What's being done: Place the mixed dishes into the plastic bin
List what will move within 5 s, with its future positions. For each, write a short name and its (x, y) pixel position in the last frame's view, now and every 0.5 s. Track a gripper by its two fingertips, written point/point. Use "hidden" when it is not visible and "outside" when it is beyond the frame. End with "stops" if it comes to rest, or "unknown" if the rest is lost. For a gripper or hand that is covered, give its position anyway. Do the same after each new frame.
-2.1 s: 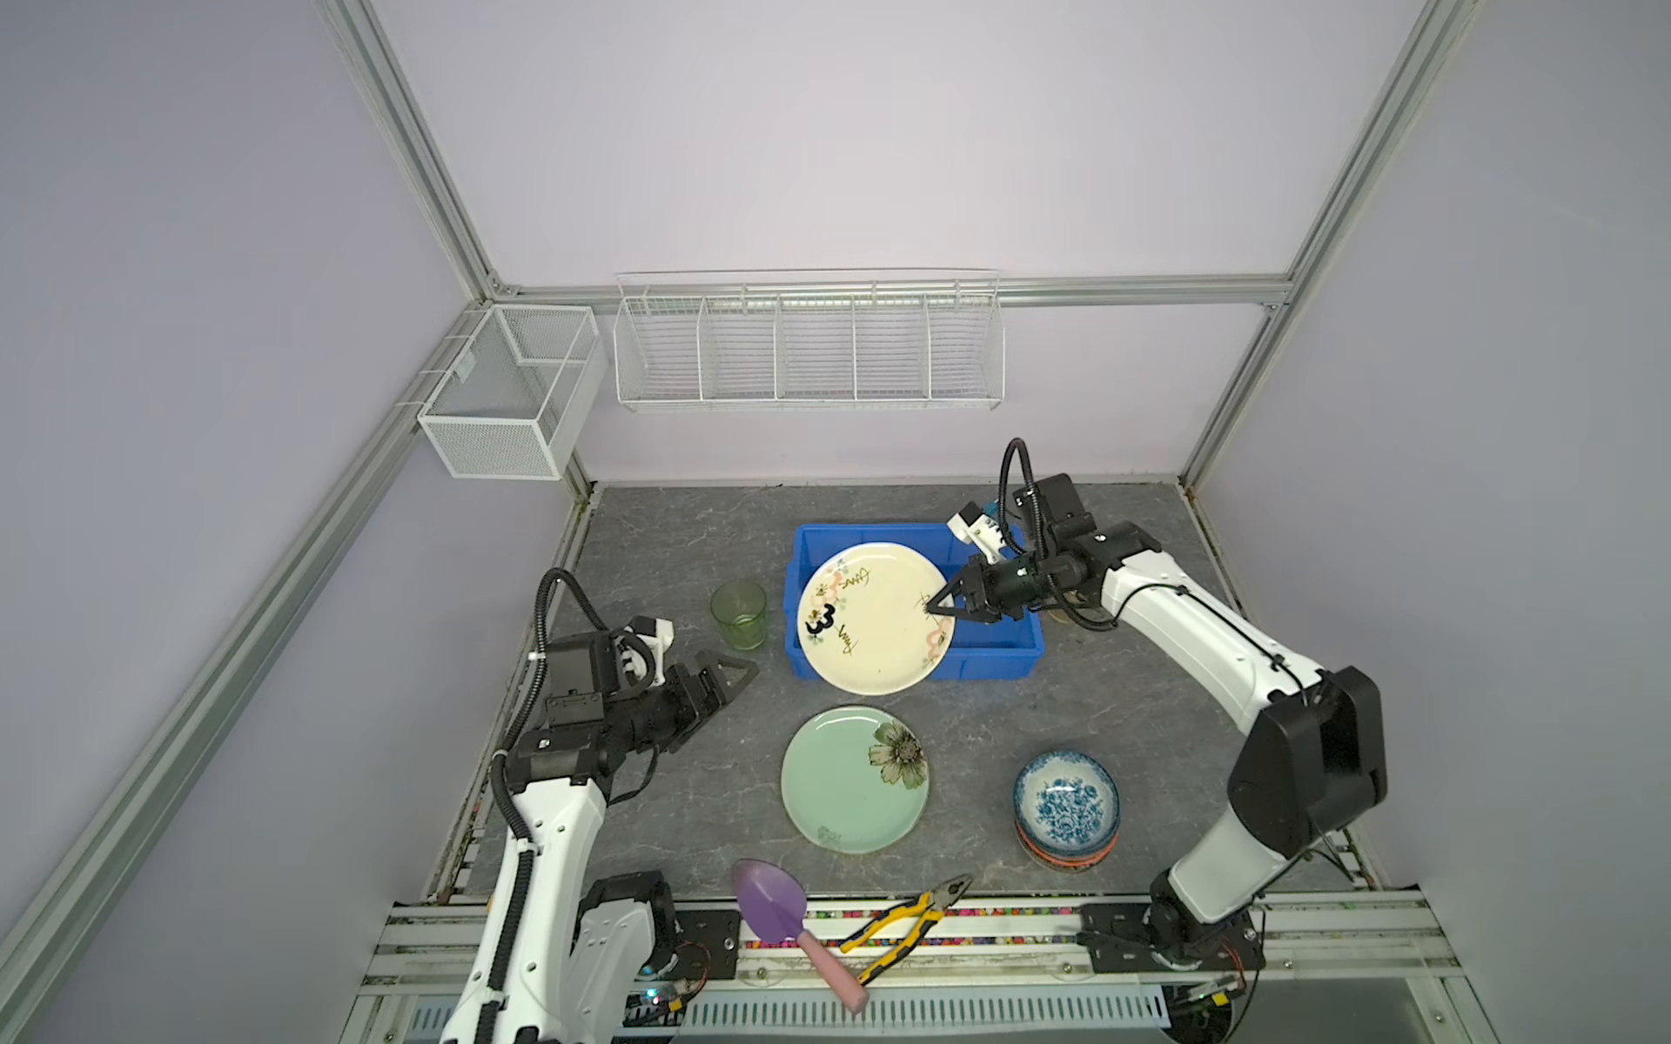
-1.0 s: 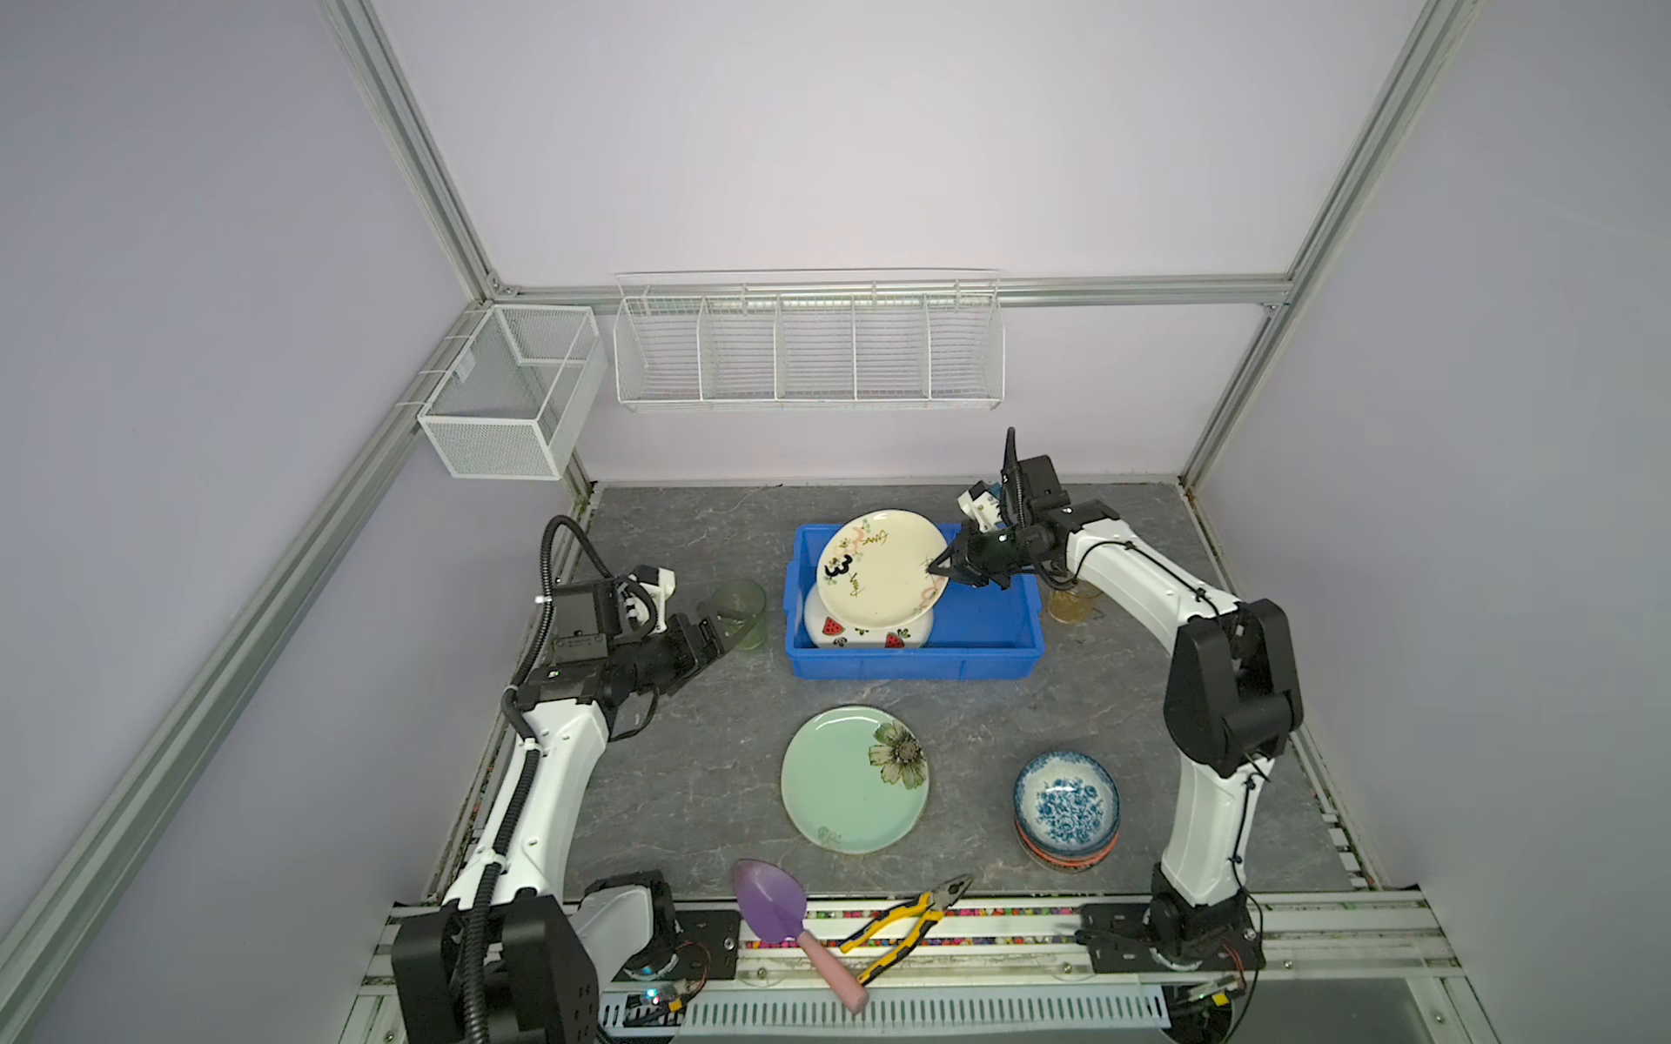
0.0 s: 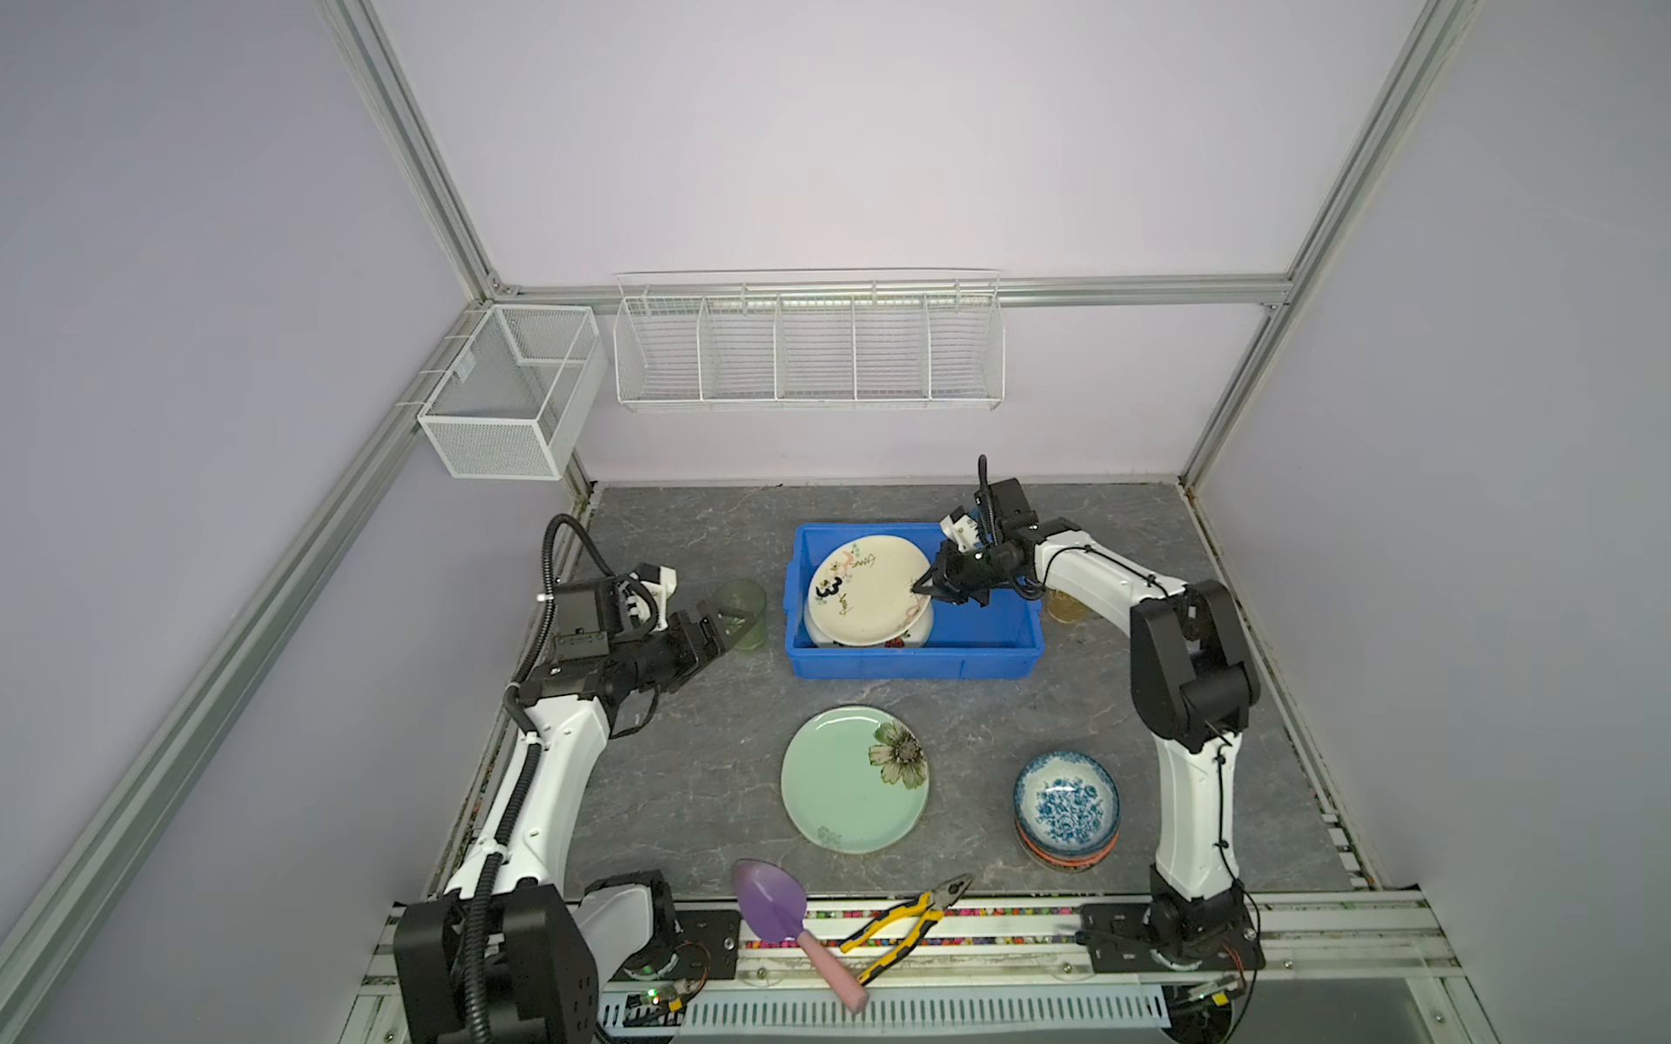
left gripper: (749, 626)/(741, 616) (749, 626)/(741, 616) (749, 626)/(741, 616) (752, 628)/(743, 617) (754, 629)/(744, 618) (755, 634)/(744, 624) (755, 646)/(744, 635) (766, 663)/(755, 653) (802, 715)/(791, 700) (820, 760)/(810, 747) (828, 767)/(820, 754)
right gripper: (911, 587)/(916, 595) (907, 592)/(914, 600) (910, 597)/(918, 605) (912, 599)/(922, 609) (914, 600)/(926, 613) (921, 595)/(934, 608) (926, 623)/(939, 640) (920, 676)/(938, 694) (908, 702)/(928, 722) (893, 729)/(911, 747) (887, 747)/(903, 762)

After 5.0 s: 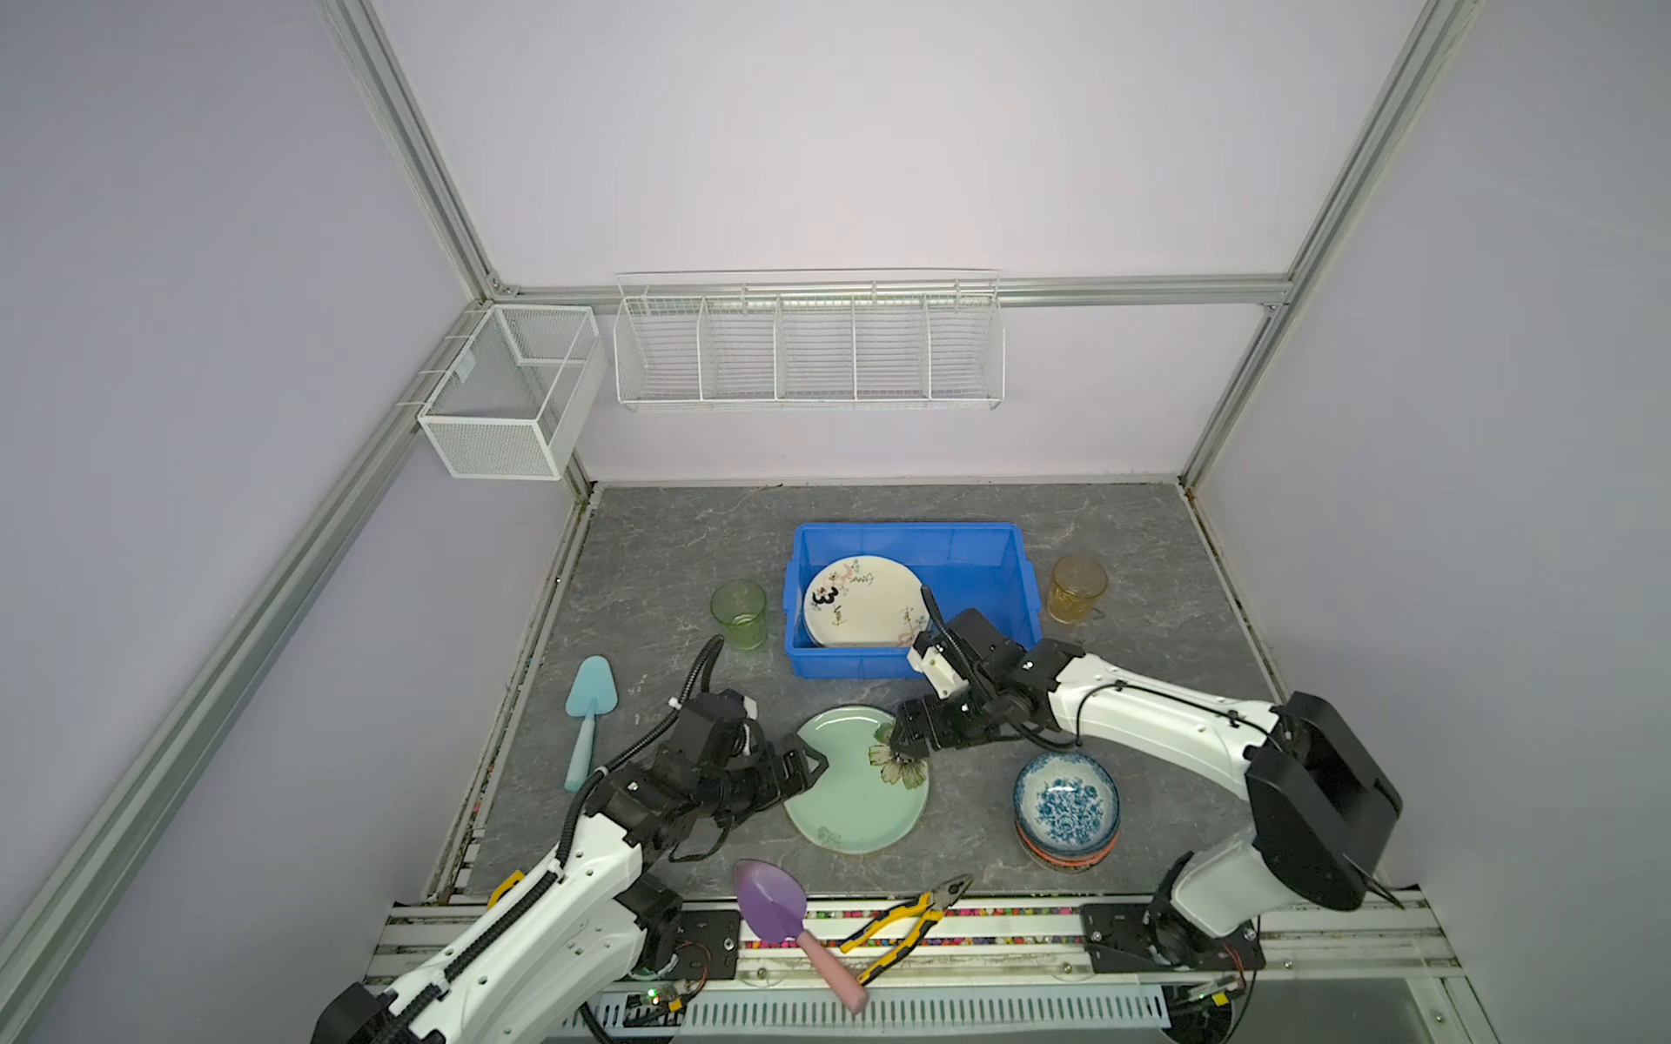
pale green plate with flower: (854, 778) (854, 778) (854, 778) (849, 778) (844, 782) (847, 785) (845, 780) (841, 770) (838, 762) (846, 728) (849, 702)
left gripper: (828, 767)/(820, 754) (830, 767)/(822, 754) (833, 765)/(825, 754) (833, 765)/(828, 757) (829, 771)/(824, 763) (818, 782)/(813, 774) (807, 788)/(802, 780) (796, 786)/(794, 778) (796, 780)/(794, 773) (802, 752)/(799, 744) (807, 722)/(804, 715)
right gripper: (888, 746)/(903, 762) (882, 752)/(898, 767) (875, 762)/(890, 778) (864, 765)/(880, 778) (860, 765)/(876, 778) (859, 765)/(873, 778) (855, 763)/(870, 776) (849, 752)/(864, 765) (854, 702)/(869, 710) (875, 655)/(888, 663) (871, 653)/(884, 660)

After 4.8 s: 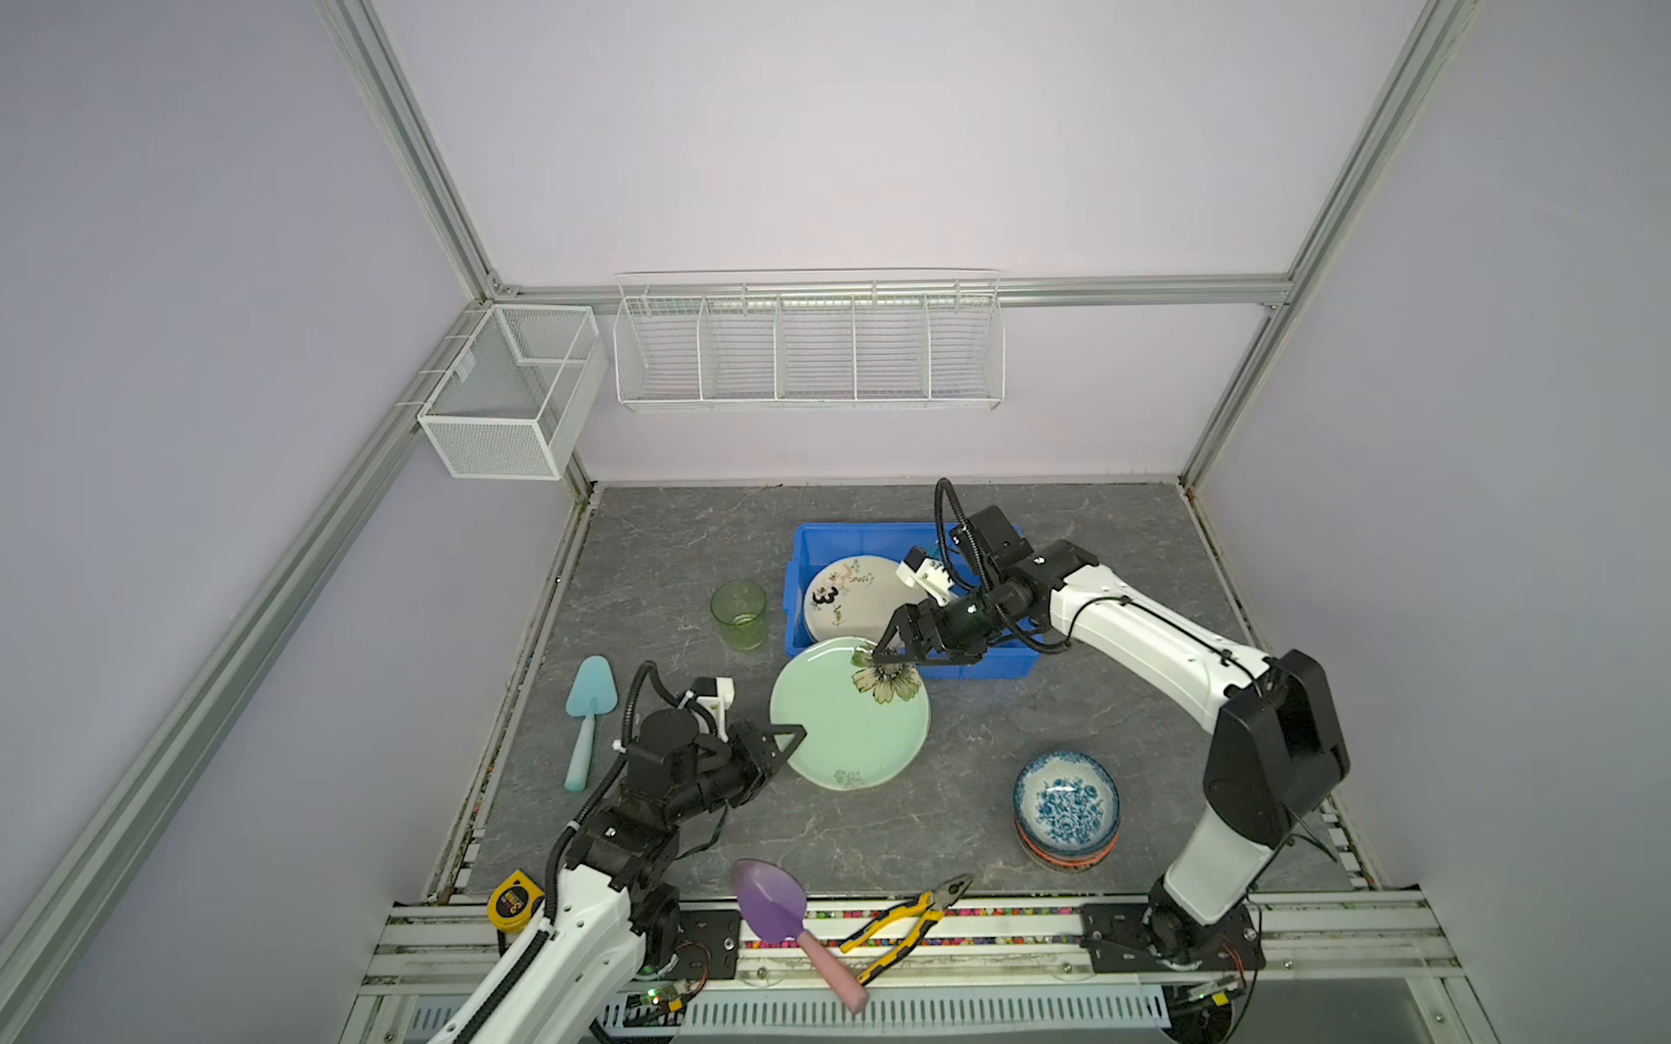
pale green plate with flower: (849, 713) (849, 689) (849, 677) (849, 667) (849, 664) (849, 667) (869, 633) (895, 585) (883, 584) (870, 586) (864, 587)
left gripper: (807, 733)/(804, 726) (807, 710)/(804, 702) (807, 697)/(804, 690) (807, 688)/(804, 680) (807, 685)/(804, 677) (818, 670)/(810, 661) (804, 662)/(792, 653) (781, 658)/(768, 650) stops
right gripper: (872, 655)/(885, 663) (869, 650)/(882, 658) (875, 648)/(886, 656) (879, 647)/(888, 655) (882, 645)/(890, 653) (882, 647)/(890, 654) (903, 617)/(911, 625) (930, 578)/(937, 586) (915, 579)/(923, 587) (900, 581)/(908, 589) (893, 583)/(901, 591)

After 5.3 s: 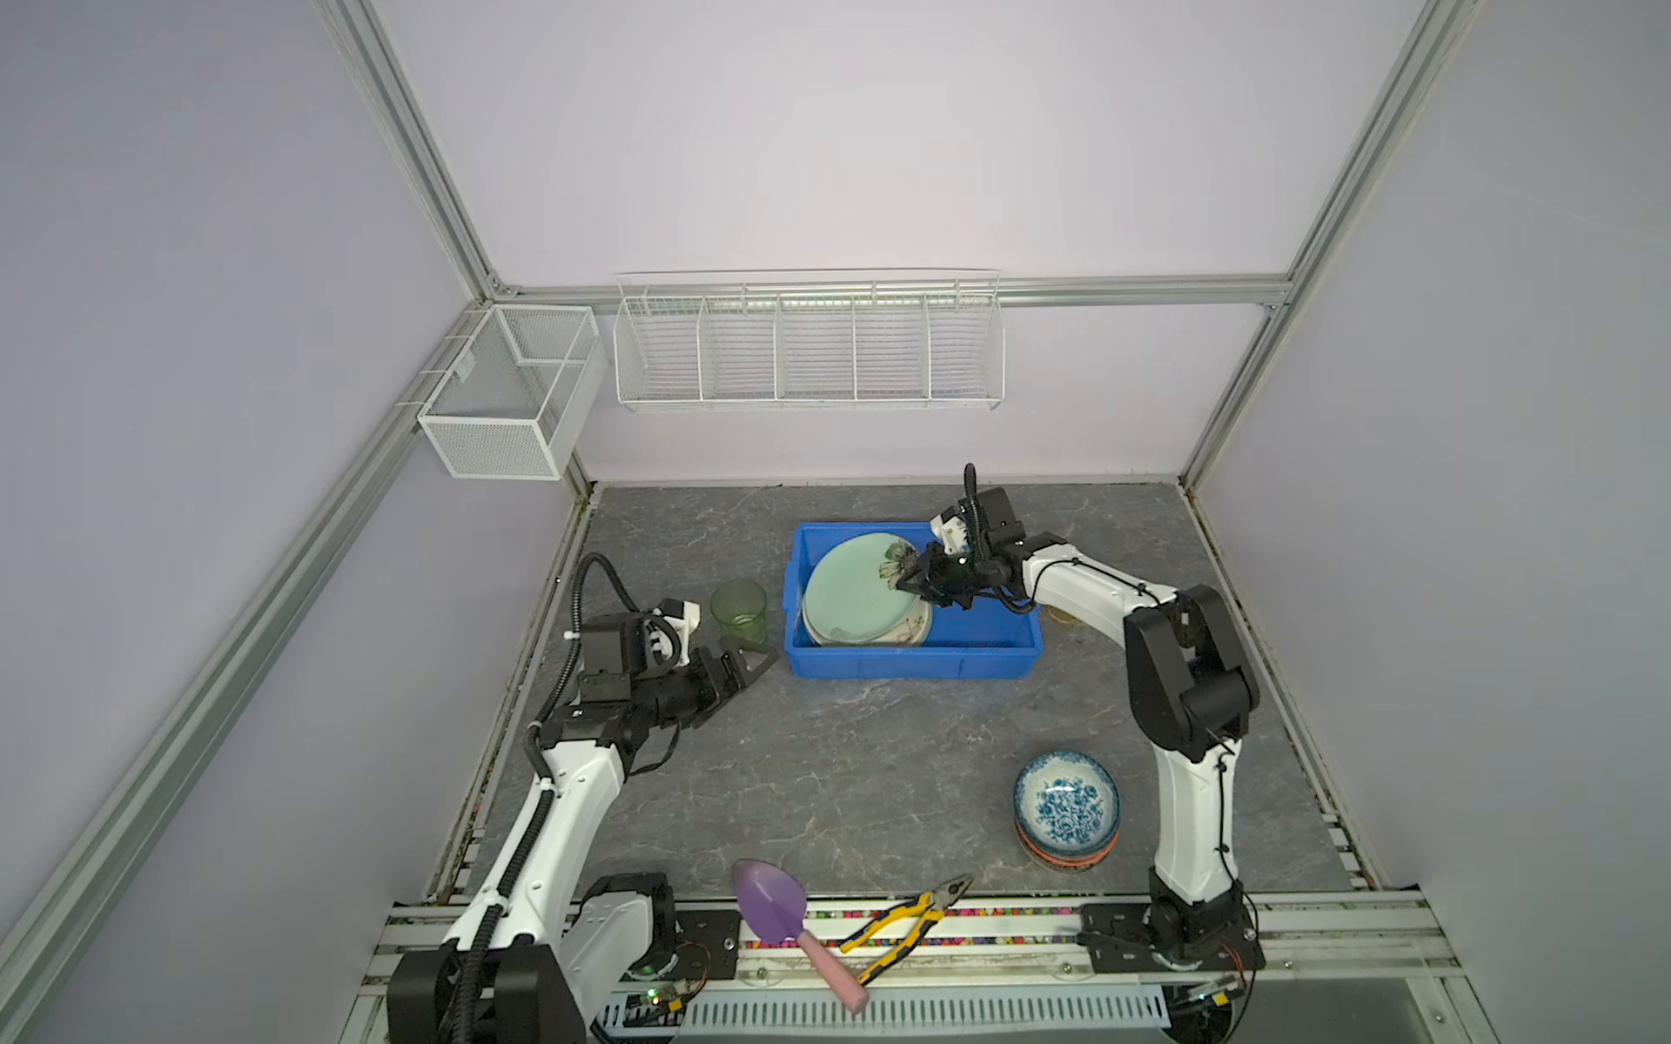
left gripper: (781, 658)/(768, 650) (781, 658)/(768, 650) (781, 658)/(768, 650) (781, 658)/(768, 650) (780, 658)/(767, 650) (774, 661)/(763, 650) (771, 665)/(760, 654) (804, 670)/(792, 656) (909, 668)/(898, 650) (953, 663)/(950, 645) (955, 672)/(953, 653)
right gripper: (893, 585)/(901, 592) (898, 592)/(906, 600) (906, 599)/(917, 608) (905, 595)/(918, 608) (905, 591)/(918, 604) (916, 577)/(929, 591) (939, 582)/(953, 601) (973, 617)/(991, 639) (1063, 689)/(1078, 718) (1094, 765)/(1112, 788) (1096, 778)/(1114, 799)

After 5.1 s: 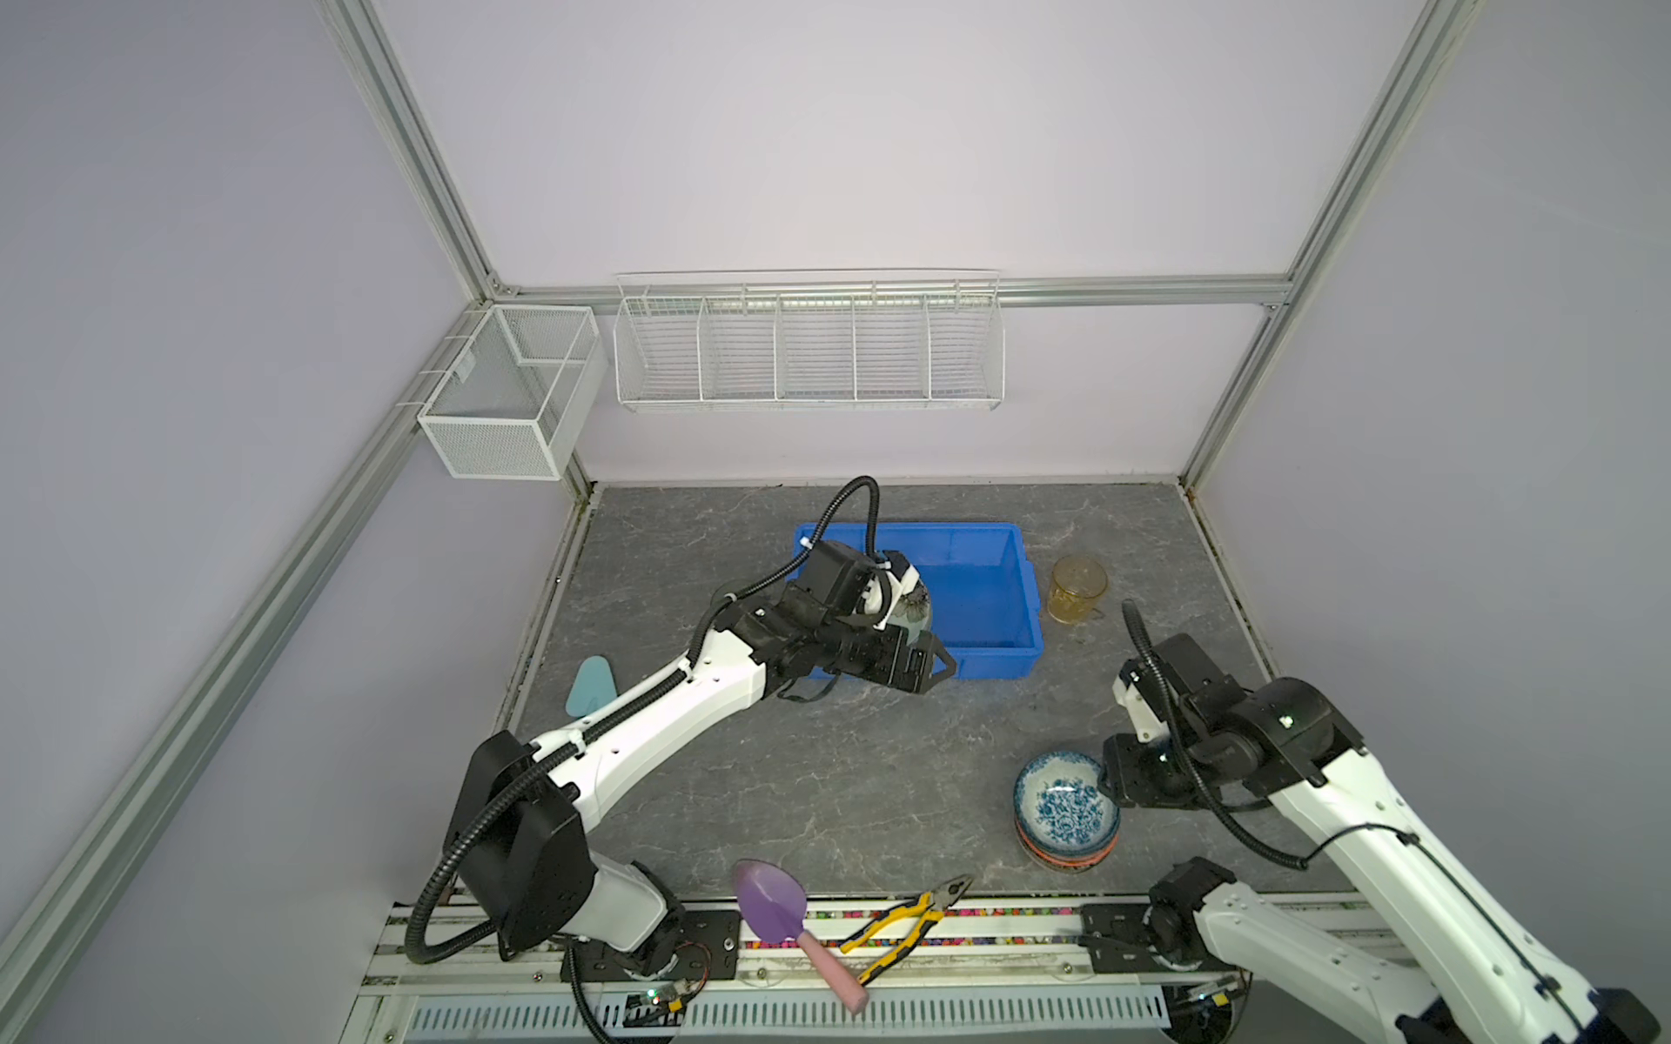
blue and white patterned bowl: (1065, 801) (1065, 801) (1065, 801) (1065, 801) (1065, 801) (1065, 800) (1065, 794) (1044, 757) (1021, 718) (990, 694) (970, 679)
right gripper: (1097, 780)/(1115, 801) (1091, 786)/(1110, 804) (1090, 788)/(1107, 805) (1091, 788)/(1106, 803) (1092, 788)/(1104, 801) (1094, 788)/(1104, 801) (1096, 786)/(1107, 797) (1079, 750)/(1089, 761) (1060, 713)/(1070, 723) (1028, 684)/(1036, 694) (1007, 666)/(1015, 676)

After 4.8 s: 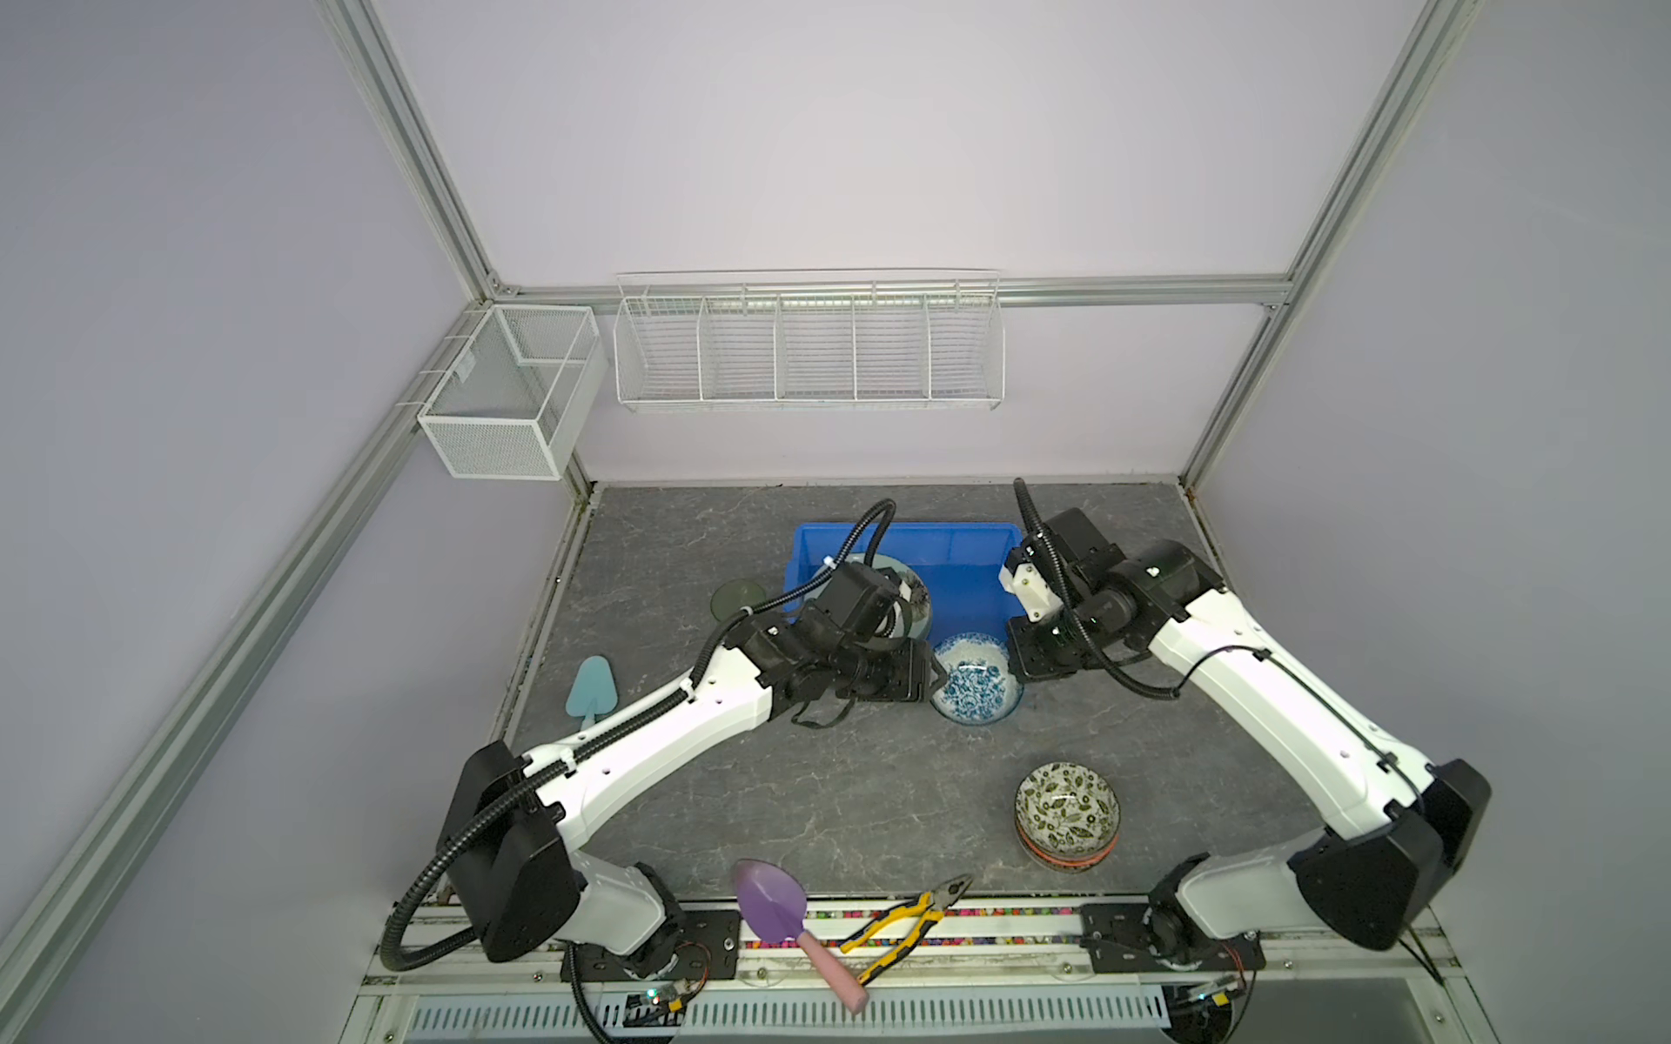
blue and white patterned bowl: (974, 681) (967, 676) (963, 678) (951, 669) (959, 605) (976, 592) (974, 610) (979, 622) stops
left gripper: (950, 681)/(948, 668) (941, 676)/(938, 668) (931, 676)/(931, 671) (922, 669)/(922, 664) (933, 605)/(933, 597) (954, 592)/(954, 584) (953, 608)/(953, 600) (959, 619)/(959, 611) (961, 622)/(962, 611) (965, 625)/(967, 609) (971, 616)/(977, 598)
right gripper: (1010, 668)/(1018, 679) (1003, 663)/(1011, 674) (996, 660)/(1007, 675) (981, 651)/(998, 671) (1018, 672)/(1052, 709) (1055, 697)/(1085, 737) (1077, 703)/(1104, 741) (1076, 697)/(1102, 733) (1076, 699)/(1102, 733) (1076, 701)/(1103, 735) (1081, 713)/(1107, 744)

